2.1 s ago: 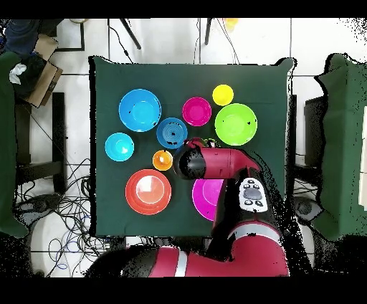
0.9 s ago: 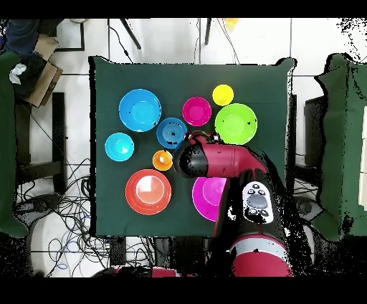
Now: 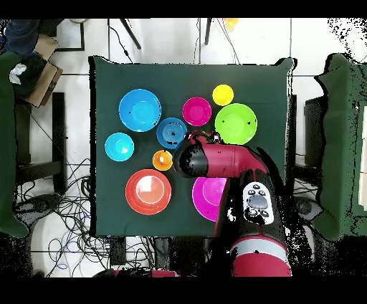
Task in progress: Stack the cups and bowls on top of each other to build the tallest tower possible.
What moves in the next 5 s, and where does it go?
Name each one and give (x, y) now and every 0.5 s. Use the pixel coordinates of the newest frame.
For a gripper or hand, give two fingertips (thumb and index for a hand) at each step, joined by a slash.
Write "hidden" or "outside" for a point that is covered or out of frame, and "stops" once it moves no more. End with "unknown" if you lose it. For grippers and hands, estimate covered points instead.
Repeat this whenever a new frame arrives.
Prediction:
gripper: (200, 131)/(212, 131) (200, 131)/(211, 131) (200, 132)/(211, 132) (199, 134)/(211, 134) (199, 135)/(210, 135) (199, 136)/(210, 136) (200, 139)/(211, 139) (201, 140)/(212, 140) (200, 140)/(211, 141) (195, 144)/(206, 146) (188, 144)/(198, 147)

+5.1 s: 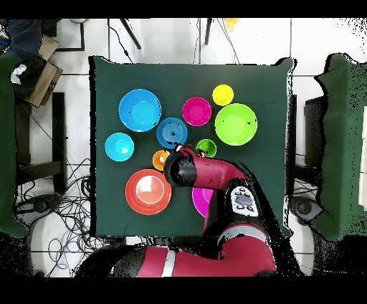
human hand: outside outside outside outside outside outside outside outside outside (14, 51)/(13, 56) (89, 62)/(87, 70)
gripper: (186, 145)/(197, 148) (185, 149)/(195, 152) (187, 146)/(197, 149) (191, 137)/(202, 141) (194, 136)/(205, 140) (195, 139)/(206, 143) (196, 145)/(207, 149) (197, 145)/(208, 149) (197, 146)/(208, 150) stops

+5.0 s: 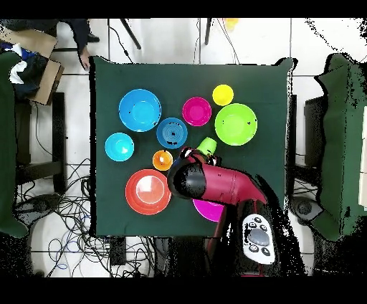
human hand: (89, 62)/(87, 70) outside (39, 33)/(45, 35) (25, 32)/(32, 33) outside outside outside outside outside outside outside
gripper: (197, 149)/(208, 153) (198, 156)/(209, 161) (199, 173)/(210, 179) (199, 182)/(211, 188) (205, 176)/(216, 181) (200, 162)/(211, 166) (184, 149)/(195, 152) (174, 132)/(185, 135) (171, 129)/(183, 132) (172, 125)/(183, 129) (185, 127)/(196, 132)

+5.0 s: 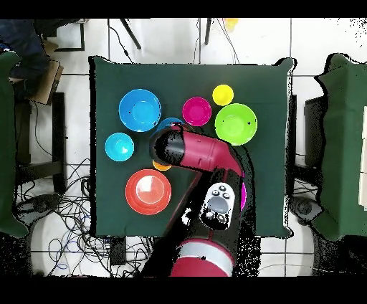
gripper: (188, 127)/(199, 132) (202, 132)/(212, 137) (198, 134)/(208, 138) (195, 133)/(205, 137) (198, 133)/(208, 138) (198, 131)/(208, 135) (209, 128)/(219, 133) (246, 130)/(256, 137) (246, 131)/(257, 137) (237, 129)/(247, 134) (233, 130)/(243, 135)

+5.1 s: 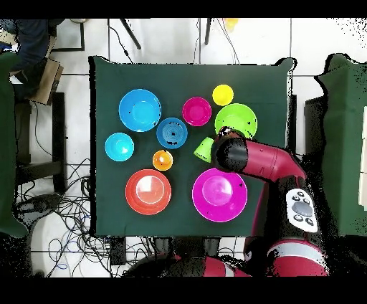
gripper: (232, 130)/(243, 135) (226, 125)/(237, 130) (220, 119)/(230, 124) (214, 118)/(224, 123) (214, 118)/(224, 122) (215, 116)/(225, 120) (216, 111)/(227, 115) (218, 109)/(229, 114) (220, 112)/(231, 117) (219, 121)/(229, 125) (215, 123)/(225, 127)

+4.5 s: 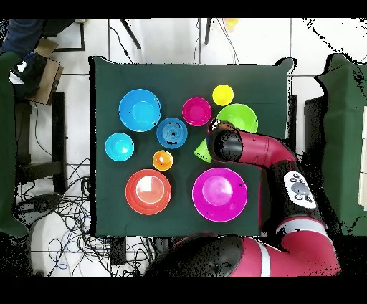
gripper: (219, 121)/(229, 125) (215, 123)/(225, 127) (216, 122)/(226, 126) (217, 119)/(227, 123) (213, 117)/(224, 120) (195, 118)/(206, 122) (193, 119)/(204, 123) (201, 122)/(212, 126) (198, 122)/(209, 125) (208, 124)/(219, 128) (235, 129)/(246, 135)

